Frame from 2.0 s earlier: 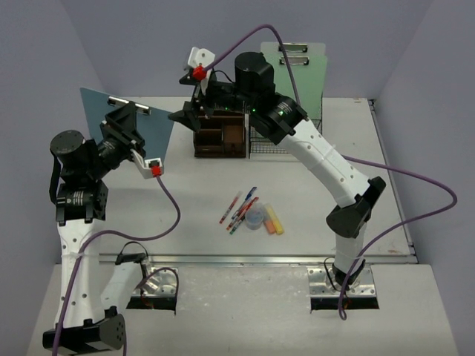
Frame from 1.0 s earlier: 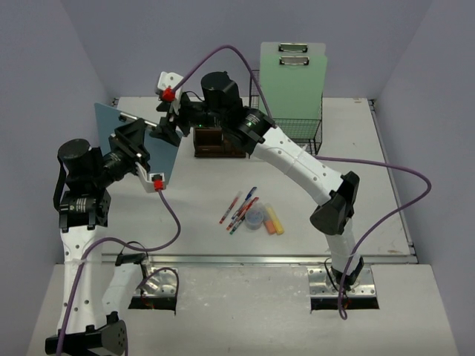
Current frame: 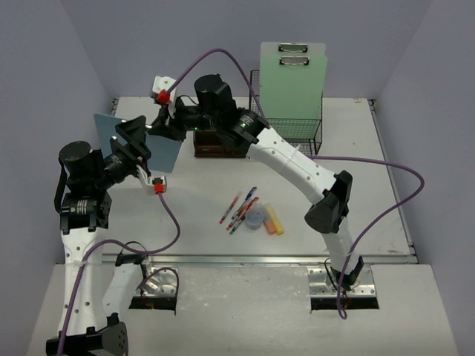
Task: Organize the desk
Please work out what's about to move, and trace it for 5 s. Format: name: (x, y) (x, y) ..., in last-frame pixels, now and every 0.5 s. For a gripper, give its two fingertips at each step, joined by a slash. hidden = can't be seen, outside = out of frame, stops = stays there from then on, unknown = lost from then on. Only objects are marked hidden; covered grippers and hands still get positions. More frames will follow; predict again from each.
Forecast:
blue clipboard: (138, 143) (151, 128) (203, 127) (271, 119) (284, 124) (287, 128) (289, 124) (289, 117) (289, 111) stops
robot's left gripper: (146, 120)/(147, 135) (94, 91)/(124, 117) (33, 84)/(92, 95) (120, 114)/(151, 122) (126, 120)/(156, 129) (129, 124)/(158, 133) (131, 126)/(159, 134) (134, 129)/(161, 137) (135, 132)/(162, 139) (137, 139)/(164, 145) (137, 140)/(163, 146)
robot's right gripper: (149, 130)/(149, 130) (166, 121)/(166, 121) (225, 118)/(225, 117) (295, 105)/(295, 105) (298, 117)/(298, 116) (298, 120)/(298, 120) (298, 112)/(299, 109) (296, 103)/(305, 86) (288, 88)/(308, 67) (285, 83)/(305, 63) (293, 67)/(317, 42)

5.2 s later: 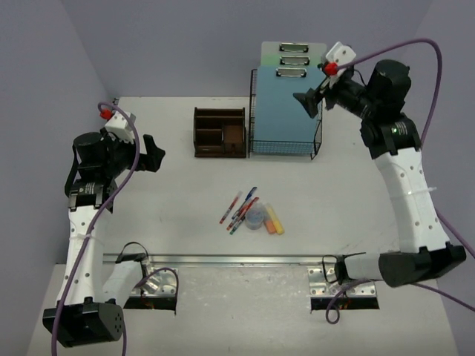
clear round tub of paper clips: (255, 217) (255, 217) (255, 217) (255, 217) (254, 215) (245, 185) (236, 155) (232, 137) stops
robot's left gripper: (139, 147)/(165, 152) (141, 151)/(166, 156) (139, 153)/(164, 158) (141, 156)/(166, 161) (142, 159)/(167, 163) stops
robot's right gripper: (292, 95)/(314, 69) (264, 217)/(276, 200) (256, 227)/(267, 208) (250, 229)/(261, 209) (251, 225)/(257, 213) (243, 206)/(248, 192) (222, 145)/(228, 131) (233, 141)/(239, 129) (229, 139)/(236, 127) (229, 136)/(239, 120) (236, 126)/(242, 116)

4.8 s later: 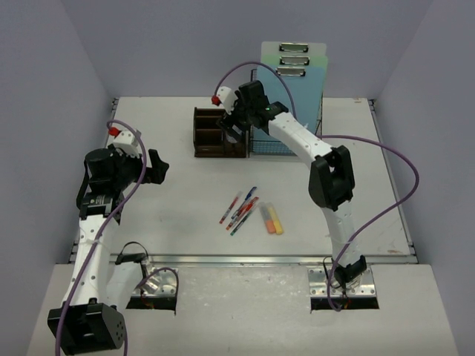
robot's right gripper: (229, 132)/(240, 114) (246, 134)/(246, 133) (239, 160)/(239, 160) (231, 155)/(233, 150) (230, 158)/(235, 144) (229, 161)/(236, 140) (240, 160)/(242, 156) (282, 213)/(287, 209) (277, 214)/(285, 210) (271, 217)/(279, 213) (272, 216)/(274, 214)

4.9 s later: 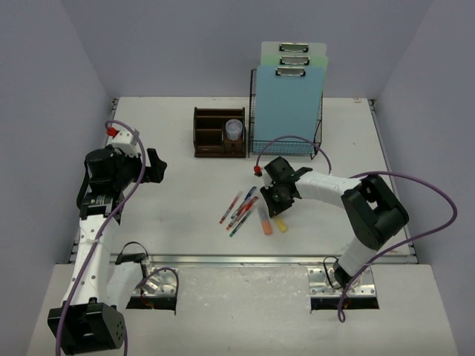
yellow highlighter: (276, 217) (267, 187) (264, 193) (261, 201) (260, 207) (259, 208) hidden (204, 122) (202, 127) (204, 133) (208, 136)
robot's left gripper: (142, 161)/(167, 164) (156, 151)/(178, 165) (242, 206)/(235, 229) (260, 220)/(249, 233) (266, 217)/(260, 224) (264, 217)/(262, 220) (224, 142)/(227, 145) (202, 119)/(204, 120) (203, 117)/(205, 119) (204, 126)/(206, 127) (205, 130)/(208, 131)
robot's right gripper: (271, 216)/(275, 214) (263, 184)/(266, 183) (255, 198)/(257, 198) (256, 204)/(259, 204) (254, 207)/(257, 208) (243, 192)/(263, 200) (278, 149)/(296, 155) (285, 160)/(306, 164) stops

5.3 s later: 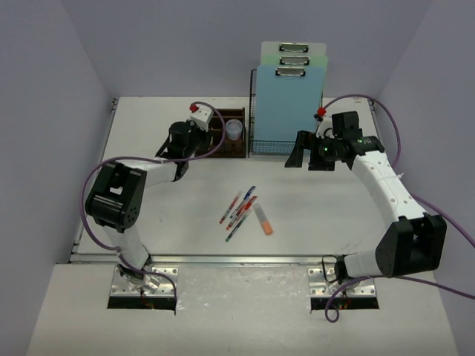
orange highlighter: (263, 220) (263, 220) (263, 220) (263, 220) hidden hidden hidden hidden (195, 111) (203, 124) (210, 137)
robot's left gripper: (211, 130)/(213, 131) (212, 130)/(215, 131) (215, 132)/(226, 137) (240, 108)/(245, 127) (268, 225)/(257, 235) (270, 232)/(260, 239) (269, 228)/(266, 230) (289, 197)/(288, 201) (201, 96)/(204, 98) (212, 123)/(213, 125) (215, 127)/(216, 130)
robot's right gripper: (287, 164)/(307, 168) (287, 166)/(307, 169) (287, 166)/(307, 169) (291, 164)/(312, 167) (312, 165)/(332, 173) (312, 173)/(330, 182) (311, 174)/(330, 182) (311, 174)/(329, 182) (309, 173)/(327, 183) stops

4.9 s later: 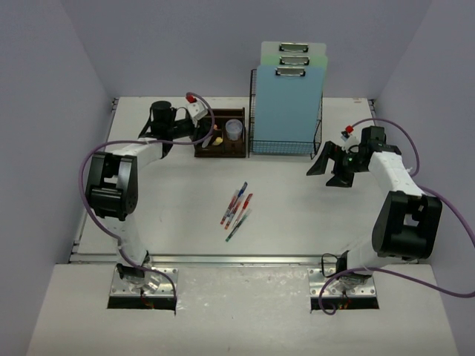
red pen with clear cap: (230, 207) (230, 207) (230, 207) (230, 207) (230, 207) (229, 206) (226, 204) (225, 202) (215, 145) (210, 115) (210, 116)
robot's left gripper: (215, 128)/(216, 131) (215, 127)/(216, 130) (214, 120)/(218, 128) (213, 121)/(219, 125) (226, 186)/(229, 189) (228, 201)/(232, 203) (233, 196)/(236, 198) (237, 192)/(238, 193) (228, 126)/(229, 127) (209, 94)/(210, 95) (216, 93)/(217, 93)
robot's right gripper: (308, 174)/(325, 184) (308, 173)/(324, 183) (307, 172)/(324, 182) (308, 172)/(327, 178) (310, 183)/(330, 186) stops

